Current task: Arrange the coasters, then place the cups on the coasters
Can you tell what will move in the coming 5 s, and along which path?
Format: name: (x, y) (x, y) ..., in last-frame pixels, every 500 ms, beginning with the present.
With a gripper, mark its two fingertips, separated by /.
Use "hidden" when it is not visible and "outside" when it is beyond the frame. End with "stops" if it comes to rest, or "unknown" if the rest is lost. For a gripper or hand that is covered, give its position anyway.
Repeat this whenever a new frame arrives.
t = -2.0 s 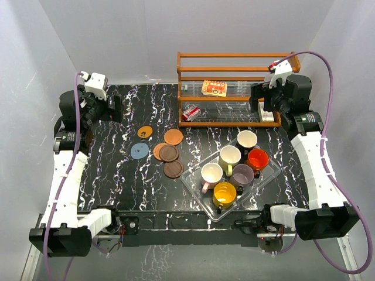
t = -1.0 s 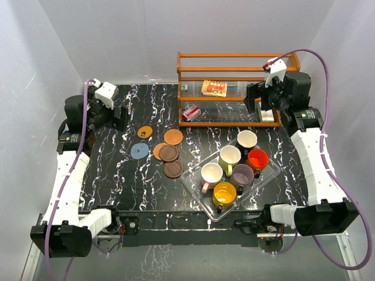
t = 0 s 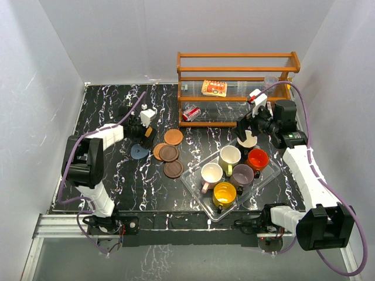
small orange smiley coaster: (145, 132) (145, 131) (140, 129) (126, 126) hidden (127, 125) hidden hidden hidden hidden (127, 125)
blue-grey coaster: (139, 151) (139, 151) (139, 151) (139, 151) (139, 151) (140, 150) (146, 131) (147, 128) hidden hidden hidden
robot's left gripper: (139, 135)/(152, 145) (136, 127)/(152, 135) (129, 122)/(143, 127) (121, 130)/(138, 135) (125, 148)/(140, 157) (128, 149)/(141, 159) (137, 132)/(146, 138) (135, 131)/(148, 137) (130, 133)/(143, 139) (156, 138)/(165, 150) (165, 143)/(173, 157)

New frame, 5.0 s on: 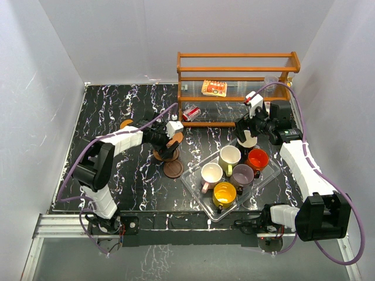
dark brown wooden coaster: (169, 153) (169, 153) (167, 152) (160, 153) (158, 153) (144, 152) (144, 152) (144, 152) (141, 152) (134, 151) (128, 150)
robot's left gripper: (164, 143)/(172, 157) (171, 141)/(179, 157) (168, 142)/(174, 157) (152, 141)/(160, 153) (143, 140)/(153, 151) (122, 140)/(134, 150) (118, 135)/(134, 146) (139, 138)/(152, 150) (139, 138)/(152, 151) (128, 139)/(143, 151) (120, 141)/(136, 151)

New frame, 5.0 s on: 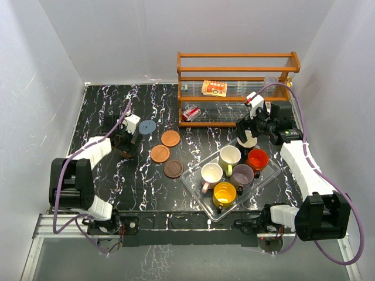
dark brown wooden coaster: (173, 169) (173, 169) (173, 169) (173, 169) (173, 169) (173, 169) (173, 169) (161, 168) (145, 166) (142, 156) (143, 150)
robot's left gripper: (119, 141)/(136, 150) (118, 148)/(134, 155) (114, 145)/(130, 149) (113, 145)/(130, 150) (133, 138)/(148, 148) (164, 147)/(171, 164) (164, 153)/(169, 171) (150, 156)/(157, 175) (126, 145)/(139, 160) (128, 134)/(141, 149) (133, 130)/(146, 144)

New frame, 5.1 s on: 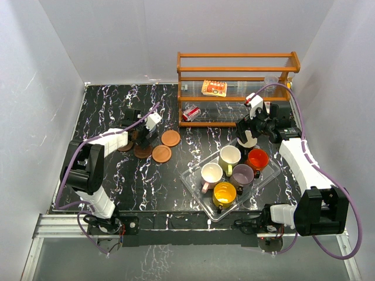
light brown wooden coaster: (162, 154) (162, 154) (162, 154) (162, 154) (162, 154) (163, 156) (156, 166) (142, 167) (127, 164) (122, 161) (119, 162)
robot's left gripper: (134, 129)/(147, 144) (136, 128)/(149, 142) (137, 126)/(151, 139) (143, 132)/(156, 145) (159, 140)/(167, 157) (156, 142)/(165, 159) (141, 152)/(151, 169) (116, 150)/(130, 163) (101, 148)/(118, 159) (99, 148)/(114, 160) (98, 153)/(113, 165)

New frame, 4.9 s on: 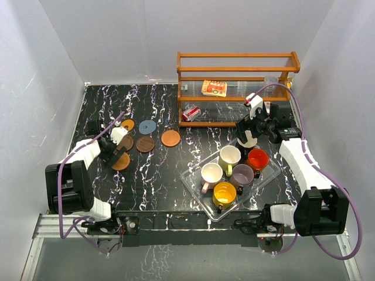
light brown wooden coaster: (120, 161) (113, 166) (111, 170) (118, 173) (124, 169) (126, 167) (126, 167) (126, 167) (123, 165) stops
robot's left gripper: (97, 150)/(113, 163) (100, 157)/(114, 170) (104, 159)/(118, 171) (107, 156)/(122, 167) (106, 151)/(122, 162) (106, 152)/(121, 163) (106, 153)/(121, 164) (104, 152)/(120, 163) (101, 149)/(117, 160) (99, 148)/(115, 159) (105, 138)/(121, 148)

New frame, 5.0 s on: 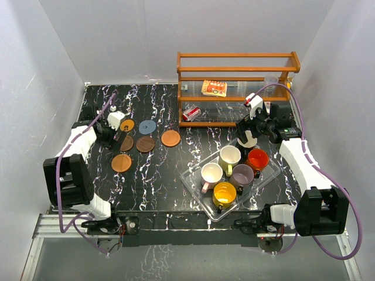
light brown wooden coaster: (171, 138) (171, 138) (171, 138) (171, 140) (169, 149) (162, 159) (156, 162) (147, 163) (145, 163) stops
robot's left gripper: (103, 140)/(119, 150) (141, 124)/(154, 136) (158, 127)/(169, 140) (159, 130)/(170, 143) (158, 138)/(168, 153) (150, 149)/(160, 164) (138, 149)/(150, 165) (127, 150)/(140, 165) (126, 150)/(139, 165) (125, 151)/(138, 167) (128, 149)/(141, 164)

